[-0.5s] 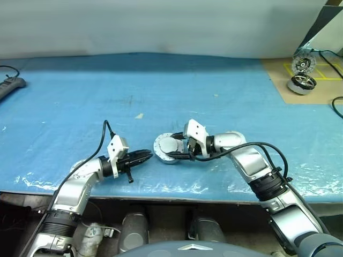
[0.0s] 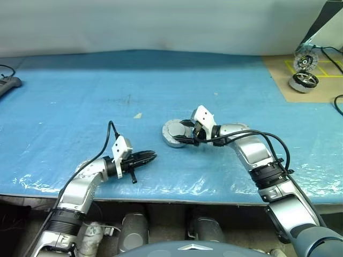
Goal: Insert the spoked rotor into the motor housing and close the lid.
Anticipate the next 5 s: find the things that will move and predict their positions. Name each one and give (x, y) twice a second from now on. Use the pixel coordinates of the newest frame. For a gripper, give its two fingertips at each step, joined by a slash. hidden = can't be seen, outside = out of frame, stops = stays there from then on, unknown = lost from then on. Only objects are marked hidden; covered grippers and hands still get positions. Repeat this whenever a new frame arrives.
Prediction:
round silver motor housing with lid: (177, 133) (175, 134) (174, 134) (174, 134) (176, 142) (176, 145) (177, 145) (179, 145) (181, 144) stops
left gripper: (157, 155)/(155, 152) (159, 155)/(157, 152) (162, 156)/(160, 152) (165, 153)/(163, 150) (168, 146)/(167, 143) (169, 145)/(167, 142) (169, 146)/(167, 143) (170, 145)/(168, 143) (171, 143)/(170, 141) (173, 140)/(171, 138) (173, 137)/(171, 135)
right gripper: (173, 138)/(179, 122) (171, 137)/(178, 123) (169, 137)/(177, 123) (169, 137)/(177, 124) (171, 146)/(178, 131) (171, 149)/(178, 134) (172, 150)/(179, 134) (173, 146)/(183, 131) (182, 131)/(192, 123) (183, 136)/(189, 138) (184, 141)/(186, 150)

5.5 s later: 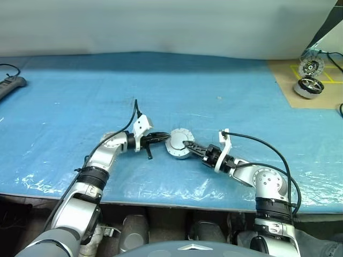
round silver motor housing with lid: (180, 143) (180, 135) (184, 108) (183, 101) (183, 103) (182, 104) (182, 105) (184, 105) (174, 105) (158, 105) (151, 104)
left gripper: (171, 136)/(169, 134) (158, 119)/(155, 119) (169, 103)/(165, 109) (170, 102)/(167, 111) (183, 102)/(178, 112) (185, 96)/(180, 108) (187, 96)/(182, 108) (190, 97)/(185, 107) (179, 97)/(175, 107) (162, 95)/(160, 105) (155, 93)/(152, 105)
right gripper: (182, 141)/(185, 150) (182, 133)/(185, 142) (188, 105)/(189, 115) (188, 99)/(190, 110) (188, 100)/(189, 111) (187, 101)/(189, 112) (187, 102)/(189, 112) (188, 101)/(190, 112) (192, 102)/(194, 114) (193, 106)/(195, 114) (195, 107)/(196, 114)

